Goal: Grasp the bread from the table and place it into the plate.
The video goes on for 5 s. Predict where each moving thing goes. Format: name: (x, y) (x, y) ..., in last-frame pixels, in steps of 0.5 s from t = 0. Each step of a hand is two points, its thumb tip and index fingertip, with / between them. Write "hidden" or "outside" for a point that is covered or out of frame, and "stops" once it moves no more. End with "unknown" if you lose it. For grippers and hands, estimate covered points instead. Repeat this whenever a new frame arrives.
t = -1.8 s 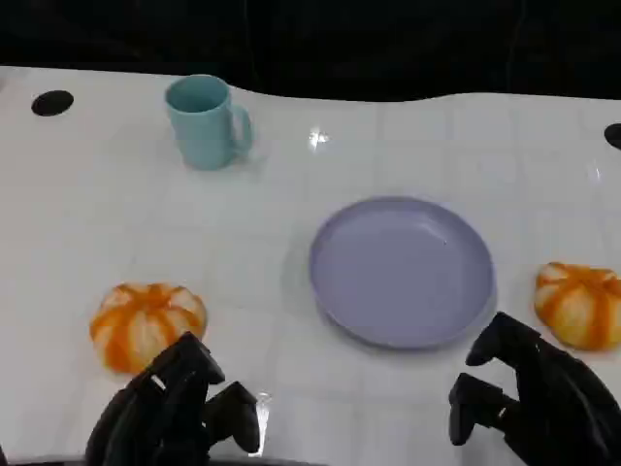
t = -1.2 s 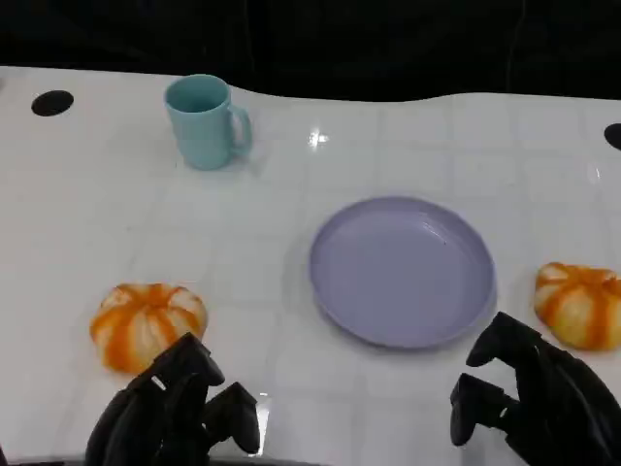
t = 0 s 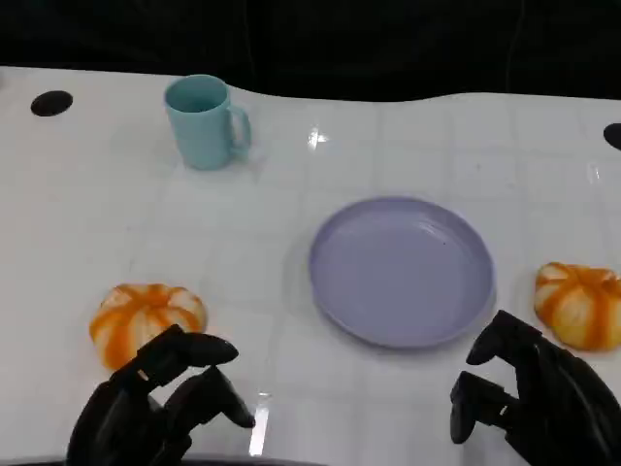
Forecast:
orange-striped bread bun: (148, 328) (148, 328) (148, 328) (148, 328) (148, 328) (148, 328) (148, 328) (148, 328) (148, 323) (152, 318) (151, 312)
left robot hand: (251, 424)/(235, 353) (242, 423)/(235, 328) (232, 421)/(236, 302) (214, 417)/(220, 292) (196, 413)/(204, 282) (191, 405)/(196, 284) (185, 398)/(189, 286) (180, 390)/(181, 287) (168, 365)/(170, 286) (170, 353)/(174, 284) (167, 343)/(170, 287)

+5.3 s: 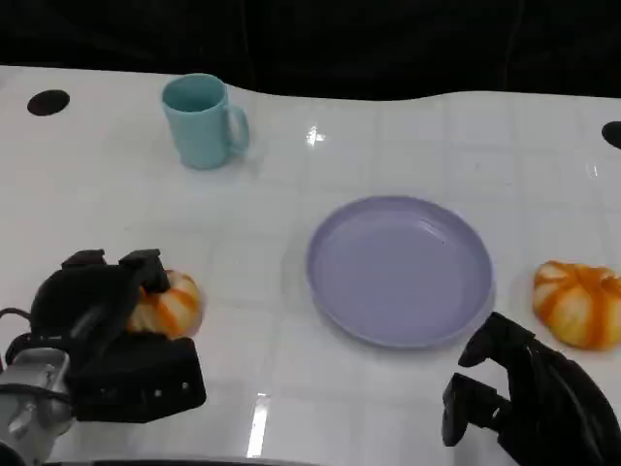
orange-striped bread bun: (147, 306) (164, 277) (192, 253) (232, 237) (278, 226) (319, 232) (356, 241) (389, 249) (396, 258) (375, 276) (375, 276)
left robot hand: (164, 338)/(162, 289) (184, 314)/(178, 263) (212, 295)/(206, 241) (251, 280)/(247, 224) (293, 269)/(294, 212) (328, 276)/(335, 218) (359, 285)/(371, 227) (385, 291)/(405, 236) (390, 303)/(421, 240) (392, 309)/(421, 205) (392, 303)/(419, 198)
right robot hand: (449, 444)/(462, 364) (450, 444)/(462, 364) (449, 444)/(461, 365) (447, 445)/(459, 366) (443, 447)/(456, 367) (441, 450)/(454, 371) stops

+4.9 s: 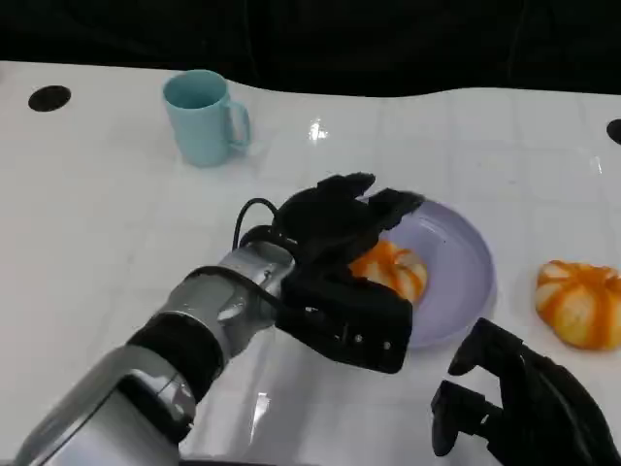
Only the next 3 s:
left robot hand: (393, 306)/(422, 200) (386, 290)/(405, 189) (376, 279)/(397, 207) (334, 315)/(340, 260) (292, 358)/(280, 315) (265, 396)/(232, 335) (253, 429)/(214, 364)

